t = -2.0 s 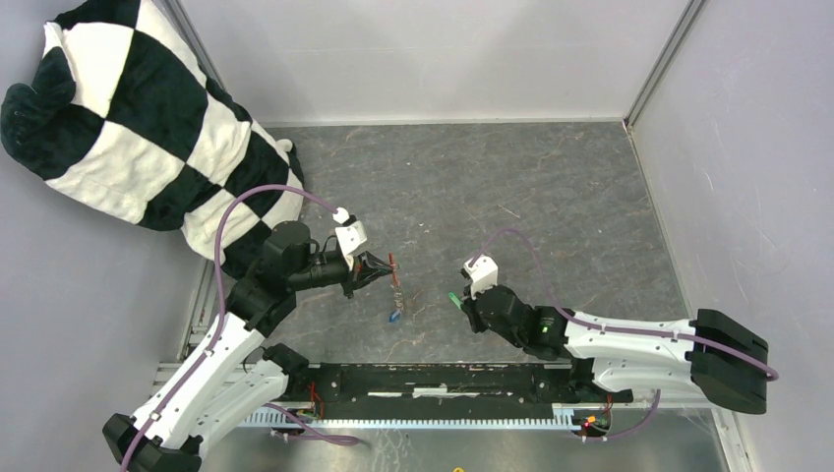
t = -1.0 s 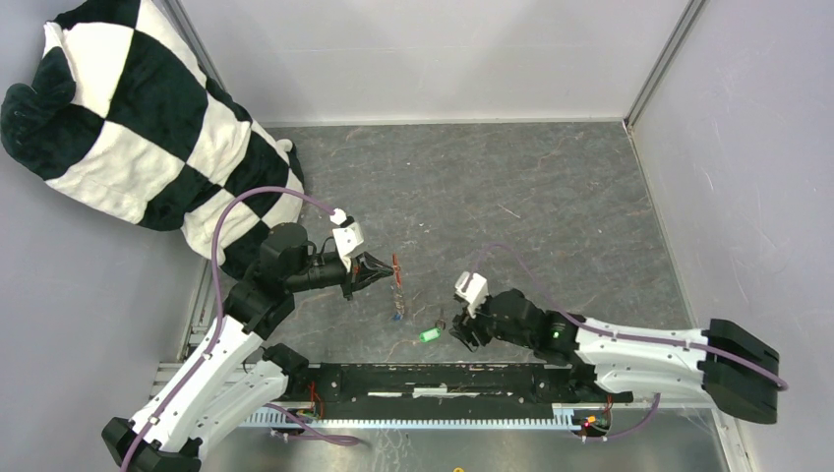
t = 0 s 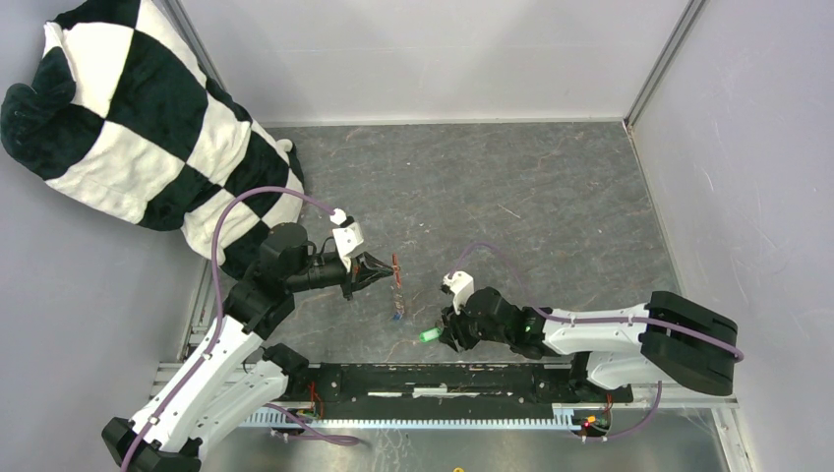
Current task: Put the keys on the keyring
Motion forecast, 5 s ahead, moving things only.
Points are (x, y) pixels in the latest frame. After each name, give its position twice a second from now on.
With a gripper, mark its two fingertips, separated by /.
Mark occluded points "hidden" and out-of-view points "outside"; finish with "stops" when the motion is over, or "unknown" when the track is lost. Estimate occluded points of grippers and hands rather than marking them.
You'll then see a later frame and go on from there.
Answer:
key with green tag: (433, 332) (431, 334) (433, 329) (428, 314) (414, 293) (404, 278) stops
robot's right gripper: (440, 337)/(448, 329) (434, 331)/(444, 323) (440, 323)/(440, 323) (441, 311)/(441, 311) (429, 290)/(429, 290) (405, 272)/(405, 272) (400, 276)/(400, 276) (402, 269)/(402, 269) (402, 268)/(402, 268) (406, 269)/(406, 269) (416, 269)/(416, 269)

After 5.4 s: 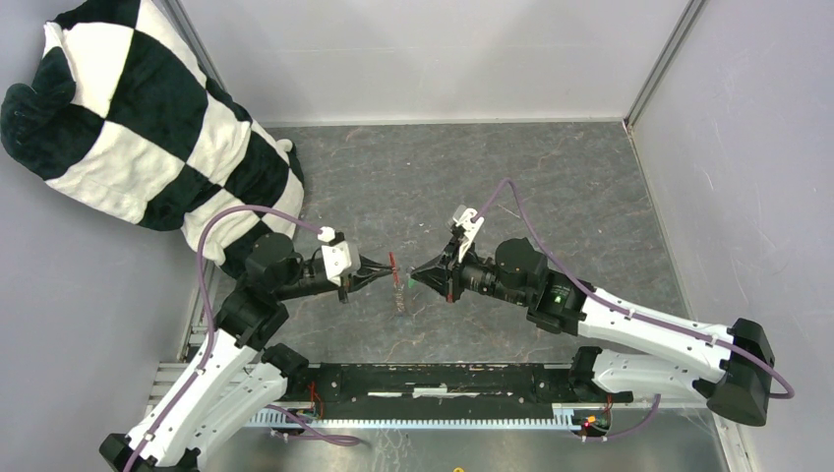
key with blue tag: (400, 308) (404, 312) (401, 308) (404, 304) (405, 305) (404, 309) (405, 314) (406, 318) stops
robot's left gripper: (393, 269)/(393, 269) (395, 266)/(395, 266) (395, 267)/(395, 267) (394, 267)/(394, 267) (395, 267)/(395, 267) (396, 268)/(396, 268) (397, 268)/(397, 268) (400, 276)/(400, 276) (402, 282)/(402, 282) stops

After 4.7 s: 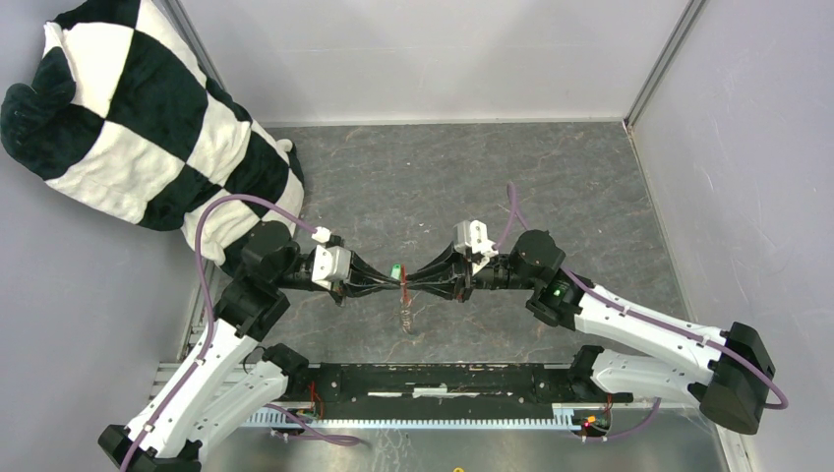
key with blue tag: (407, 326) (406, 323) (405, 321) (405, 318) (404, 318) (405, 320) (406, 318) (407, 320) (407, 330) (406, 336) (409, 343)

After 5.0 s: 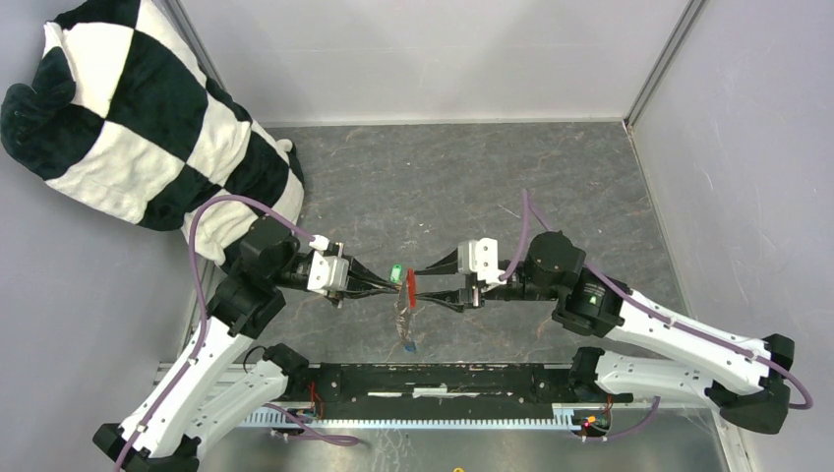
keyring with red handle: (408, 300) (405, 295) (405, 297) (407, 298) (409, 299) (403, 296) (403, 298) (404, 297) (404, 296) (394, 295) (388, 299)
key with blue tag: (409, 344) (400, 322) (401, 331) (409, 333) (417, 335) (402, 329) (400, 335) (399, 331) (399, 328) (396, 330) (391, 331)
robot's right gripper: (414, 293)/(415, 273) (403, 291)/(403, 274) (400, 285)/(400, 285) (400, 288)/(400, 288) (403, 287)/(403, 287) (404, 286)/(404, 286) (404, 286)/(404, 286) (403, 287)/(403, 287) (409, 293)/(410, 274) (428, 278)/(435, 255) (429, 272)/(446, 248)

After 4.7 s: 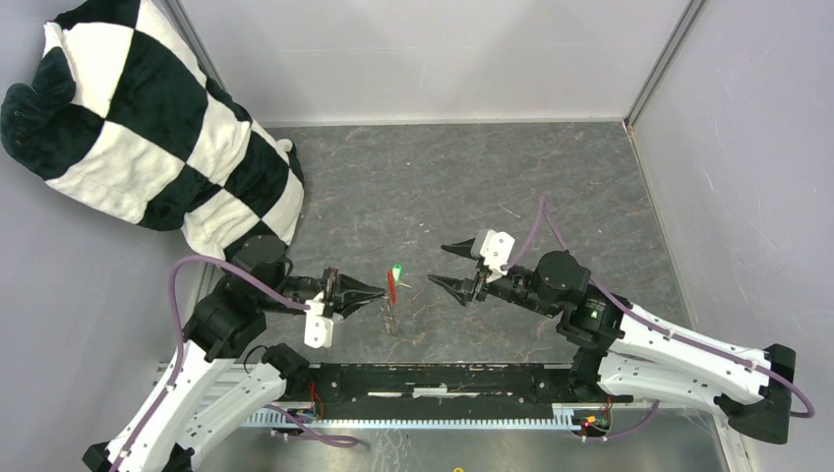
keyring with red handle: (391, 297) (385, 300) (370, 305) (365, 310) (360, 313) (362, 312) (365, 311) (369, 308) stops
key with blue tag: (392, 329) (390, 334) (380, 333) (372, 338) (366, 340) (368, 340) (370, 340) (373, 337) stops
robot's left gripper: (386, 293)/(386, 293) (381, 296)/(381, 296) (366, 298)/(366, 298) (357, 306)/(357, 306) (356, 305)/(356, 305) (357, 304)/(357, 304) (359, 303)/(359, 303) (365, 300)/(365, 300) stops
robot's right gripper: (429, 273)/(441, 246) (432, 282)/(449, 262) (403, 293)/(418, 276) (384, 288)/(393, 272) (384, 281)/(390, 270) (386, 285)/(388, 281) (393, 283)/(393, 283) (442, 229)/(457, 218) (450, 237)/(458, 230) (447, 234)/(453, 227) (453, 230)/(453, 230)

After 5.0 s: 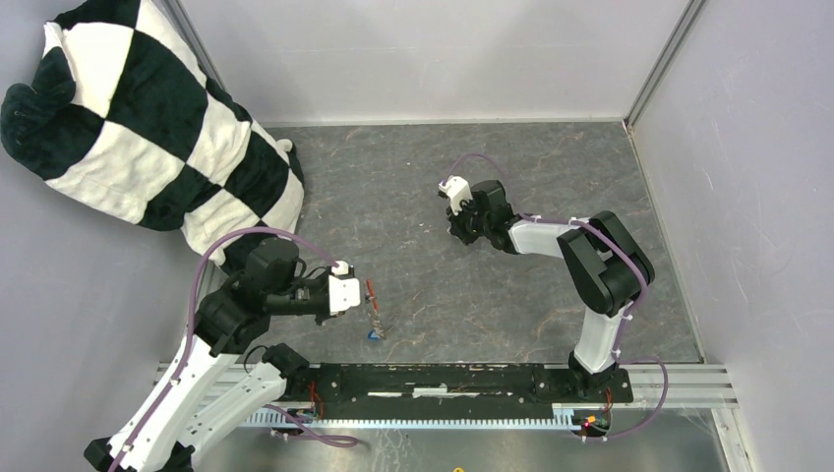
key with green tag: hidden hidden (428, 285) (403, 292) (396, 291) (395, 288) (396, 287) (398, 286) (400, 285) stops
keyring with red handle: (373, 304) (382, 302) (390, 299) (393, 292) (392, 292) (392, 292) (392, 291) (392, 288) stops
key with blue tag: (375, 335) (380, 334) (385, 332) (392, 326) (391, 327) (391, 325) (392, 325) (394, 323) (397, 321) (402, 317) (403, 313)
robot's left gripper: (370, 299)/(370, 299) (374, 297)/(374, 297) (386, 289)/(386, 289) (390, 284)/(390, 284) (390, 284)/(390, 284) (391, 283)/(391, 283) (391, 283)/(391, 283) (391, 281)/(391, 281) stops
robot's right gripper: (453, 230)/(453, 230) (455, 245)/(455, 245) (428, 273)/(428, 273) (400, 282)/(400, 282) (392, 281)/(392, 281) (393, 279)/(393, 279) (393, 276)/(393, 276) (396, 273)/(396, 273) stops

